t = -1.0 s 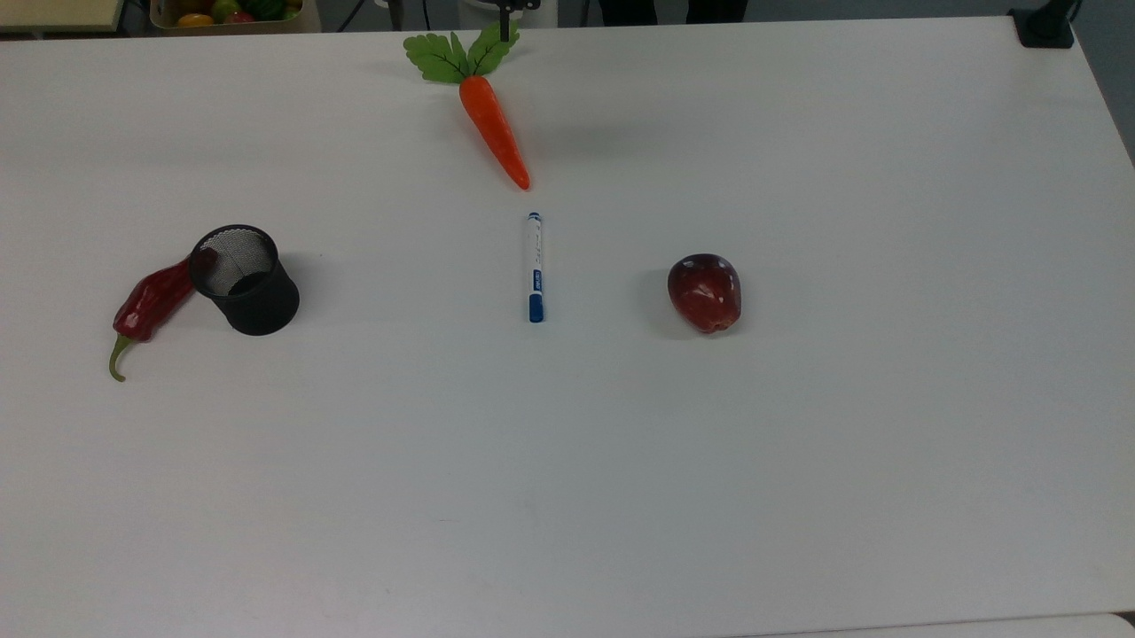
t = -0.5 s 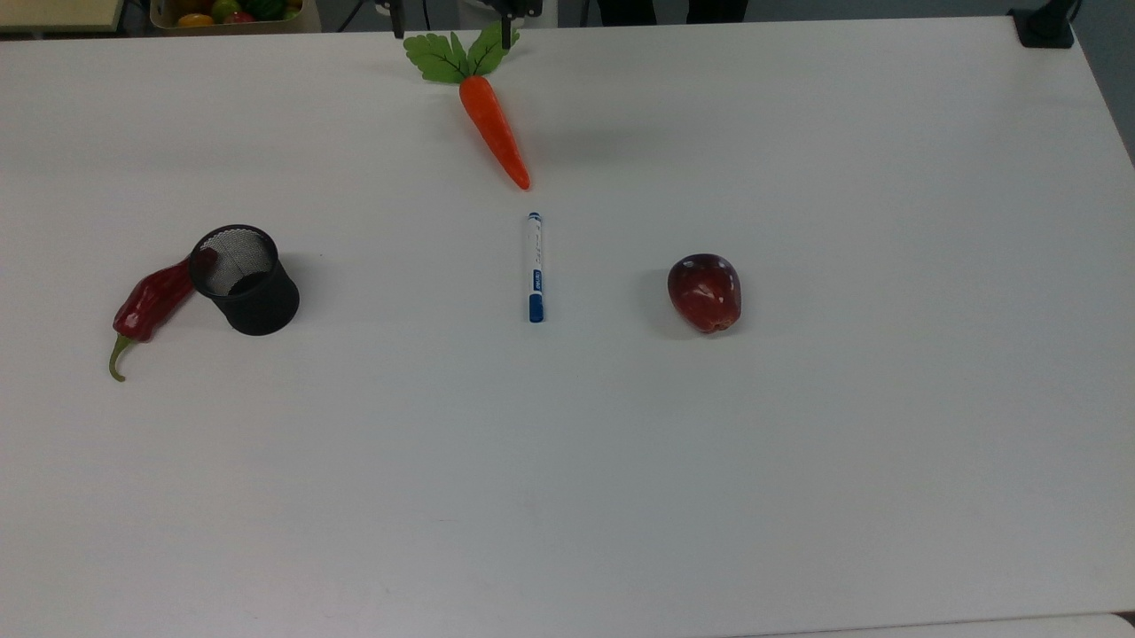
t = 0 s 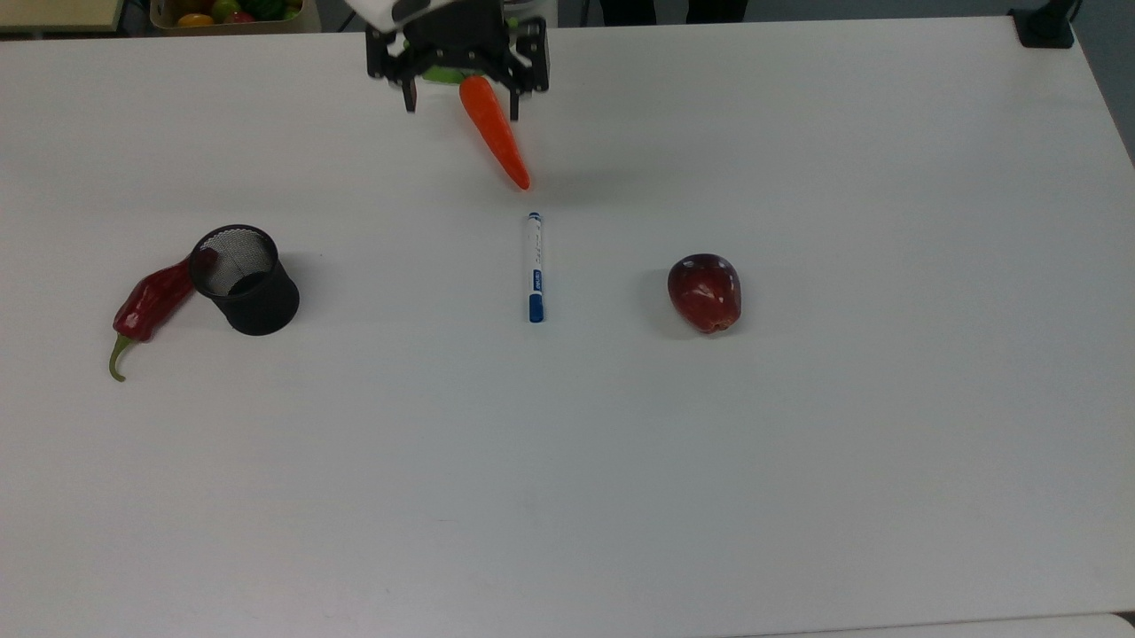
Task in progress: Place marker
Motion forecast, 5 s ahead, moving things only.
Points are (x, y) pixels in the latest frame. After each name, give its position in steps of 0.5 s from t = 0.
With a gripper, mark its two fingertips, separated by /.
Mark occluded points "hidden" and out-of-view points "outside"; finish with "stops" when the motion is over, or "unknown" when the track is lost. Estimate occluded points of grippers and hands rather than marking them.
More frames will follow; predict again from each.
white marker with blue cap: (536, 268) (536, 268) (536, 268) (536, 268) (536, 268) (536, 268) (537, 264) (512, 211) (397, 184) (260, 202) (216, 249)
gripper: (415, 104)/(508, 111) (450, 198)/(535, 201) (478, 251)/(556, 251) (503, 289)/(566, 289) (516, 297)/(556, 298) (528, 300)/(543, 300) (529, 299)/(542, 299) (508, 242)/(523, 243) (379, 207)/(394, 211) (232, 221)/(248, 227) (179, 262)/(194, 268)

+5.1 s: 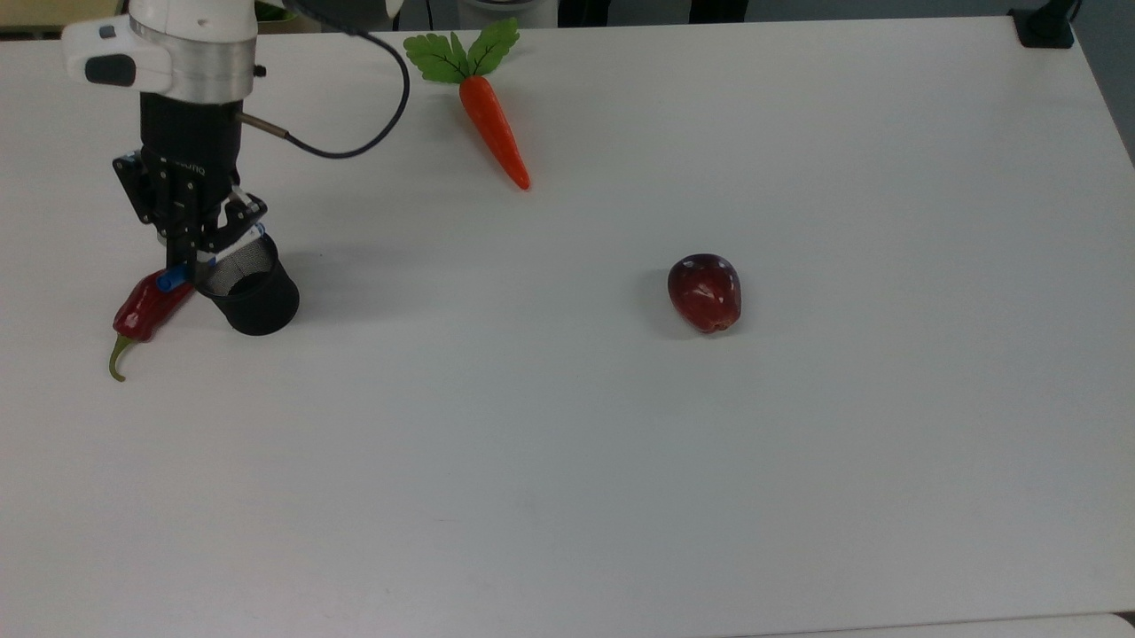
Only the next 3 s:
white marker with blue cap: (211, 257) (215, 278) (231, 285) stops
gripper: (180, 270)/(195, 276) (184, 296)/(198, 302) (175, 288)/(216, 305) (185, 273)/(269, 303) (307, 213)/(399, 236) (397, 132)/(492, 144) (416, 78)/(511, 86)

